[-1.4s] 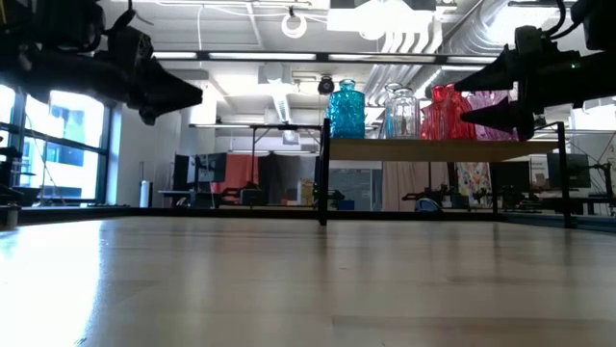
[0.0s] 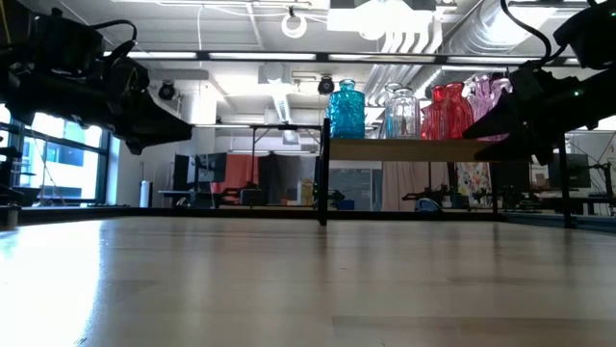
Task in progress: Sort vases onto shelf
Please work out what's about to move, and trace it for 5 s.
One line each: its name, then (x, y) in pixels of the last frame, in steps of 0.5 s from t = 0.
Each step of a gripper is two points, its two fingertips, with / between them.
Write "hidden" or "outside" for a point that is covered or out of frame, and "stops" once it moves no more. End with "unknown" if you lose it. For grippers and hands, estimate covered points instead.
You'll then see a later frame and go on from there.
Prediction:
robot's left gripper: (192, 134)/(192, 129) (192, 135)/(192, 129) (186, 95)/(185, 88) (169, 46)/(165, 37) (152, 18)/(143, 7) stops
robot's right gripper: (463, 138)/(474, 157) (463, 138)/(474, 157) (465, 117)/(474, 140) (469, 94)/(475, 121) (469, 95)/(475, 123) (468, 103)/(475, 129) stops

